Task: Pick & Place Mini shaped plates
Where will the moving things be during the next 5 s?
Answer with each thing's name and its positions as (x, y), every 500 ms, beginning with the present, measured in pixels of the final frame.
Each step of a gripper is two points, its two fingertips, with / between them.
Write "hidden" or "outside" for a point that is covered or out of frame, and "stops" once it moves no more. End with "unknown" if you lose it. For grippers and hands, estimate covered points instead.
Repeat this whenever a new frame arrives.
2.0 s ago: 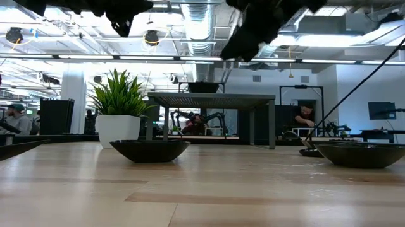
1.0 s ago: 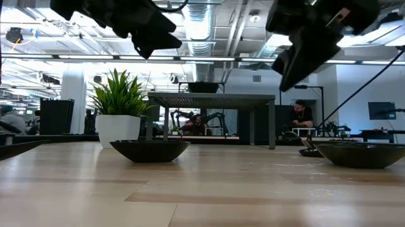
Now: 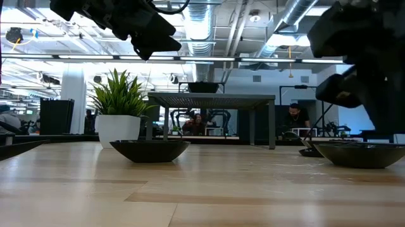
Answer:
black oval mini plate: (362, 155) (360, 155) (366, 154) (322, 124) (279, 93) (244, 70) (243, 80) (243, 89) (243, 93) stops
robot's left gripper: (179, 46)/(173, 33) (180, 46)/(173, 32) (180, 46)/(173, 32) (180, 46)/(174, 32) (180, 45)/(174, 31) (180, 45)/(174, 31) (180, 45)/(174, 31) (180, 46)/(174, 31) (174, 51)/(169, 33) (118, 122)/(122, 108) (124, 146)/(130, 130)
robot's right gripper: outside/(394, 137) (401, 153)/(386, 154) (393, 152)/(391, 153) (350, 102)/(350, 102) (267, 46)/(267, 46) (249, 73)/(249, 73) (244, 89)/(244, 89) (245, 90)/(244, 89) (243, 81)/(241, 80) (237, 76)/(234, 76) (234, 94)/(227, 94)

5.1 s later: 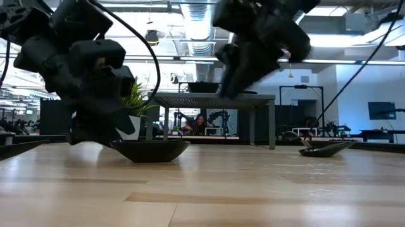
black angular mini plate: (150, 151) (162, 152) (168, 152) (168, 153) (171, 137) (175, 126) (181, 123) (186, 120) (198, 118) (234, 95) (245, 79)
robot's left gripper: (126, 149)/(132, 134) (141, 142)/(144, 136) (147, 123)/(148, 121) (149, 148)/(154, 135) (161, 141)/(161, 140) (171, 129)/(171, 129) (177, 125)/(178, 124) (180, 124)/(180, 122) (180, 126)/(183, 120) (185, 121)/(189, 112) (189, 117)/(192, 109)
robot's right gripper: (231, 98)/(221, 98) (221, 108)/(209, 104) (227, 90)/(209, 89) (225, 88)/(208, 88) (221, 88)/(205, 88) (210, 113)/(194, 107) (201, 114)/(201, 114) (203, 116)/(203, 116) (207, 120)/(207, 120) (251, 68)/(251, 68) (264, 64)/(264, 64)

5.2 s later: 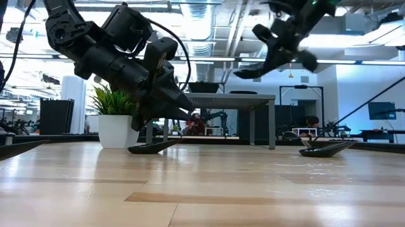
black angular mini plate: (249, 73) (245, 86) (245, 88) (243, 85) (240, 81) (243, 86) (243, 90) (241, 90) (241, 91) stops
robot's left gripper: (190, 117)/(193, 109) (191, 116)/(194, 108) (191, 115)/(194, 107) (191, 115)/(195, 107) (192, 114)/(195, 106) (195, 96)/(198, 87) (196, 70)/(197, 60) (195, 67)/(196, 57) stops
robot's right gripper: (260, 73)/(260, 73) (256, 86)/(256, 86) (256, 87)/(255, 87) (248, 81)/(248, 81) (248, 81)/(248, 80) (250, 84)/(250, 83) (253, 86)/(250, 84) (255, 87)/(253, 84) (247, 82)/(244, 79) (246, 85)/(244, 83) (242, 96)/(240, 94)

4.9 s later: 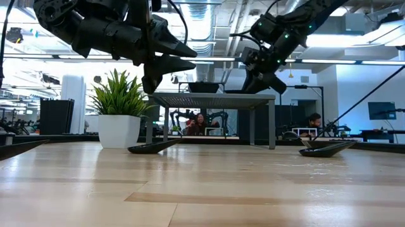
black angular mini plate: (239, 93) (239, 93) (239, 93) (238, 92) (238, 92) (237, 88) (243, 77) (240, 80) (238, 86) (237, 92) (237, 93)
robot's left gripper: (195, 65)/(195, 55) (195, 65)/(195, 55) (195, 65)/(195, 55) (195, 65)/(195, 55) (195, 65)/(195, 55) (195, 65)/(195, 55) (194, 65)/(195, 55) (195, 65)/(195, 55) (195, 65)/(196, 55) (195, 65)/(196, 55) (192, 45)/(191, 34)
robot's right gripper: (242, 96)/(240, 94) (242, 95)/(240, 93) (242, 95)/(242, 95) (243, 95)/(242, 94) (243, 91)/(242, 89) (243, 86)/(243, 86) (254, 78)/(254, 78) (249, 81)/(249, 81) (250, 81)/(248, 79) (244, 77)/(242, 76) (239, 41)/(236, 40)

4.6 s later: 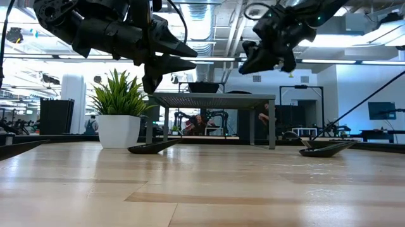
glossy black flared mini plate: (324, 145) (324, 145) (324, 145) (324, 145) (324, 145) (323, 145) (322, 145) (298, 115) (274, 84) (250, 54) (244, 70)
robot's left gripper: (195, 65)/(196, 55) (190, 32)/(188, 21) (184, 10)/outside (185, 11)/outside (185, 12)/outside (185, 11)/outside (183, 8)/outside stops
robot's right gripper: (241, 72)/(238, 71) (245, 31)/(242, 30) (297, 81)/(295, 82) (322, 122)/(320, 122) (324, 143)/(319, 139) (314, 143)/(311, 140) (314, 144)/(311, 142) (314, 146)/(314, 146) (302, 112)/(301, 112) (250, 51)/(250, 51) (241, 79)/(241, 79)

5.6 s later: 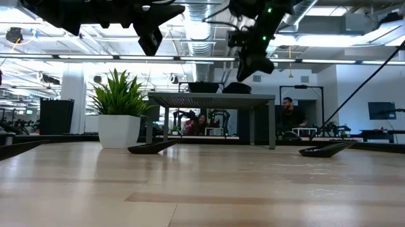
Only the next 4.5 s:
black teardrop mini plate: (153, 148) (153, 148) (153, 148) (153, 148) (153, 148) (153, 148) (153, 148) (154, 145) (168, 69) (161, 65)
robot's left gripper: (183, 7)/outside outside (163, 57)/(160, 46) (163, 91)/(164, 83) (184, 124)/(188, 121) (175, 126)/(178, 125) (169, 139)/(173, 140) (171, 140)/(172, 140) (184, 59)/(184, 59) (177, 62)/(177, 62)
robot's right gripper: (239, 82)/(238, 79) (260, 30)/(258, 31) (261, 58)/(259, 59) (258, 56)/(256, 57) stops

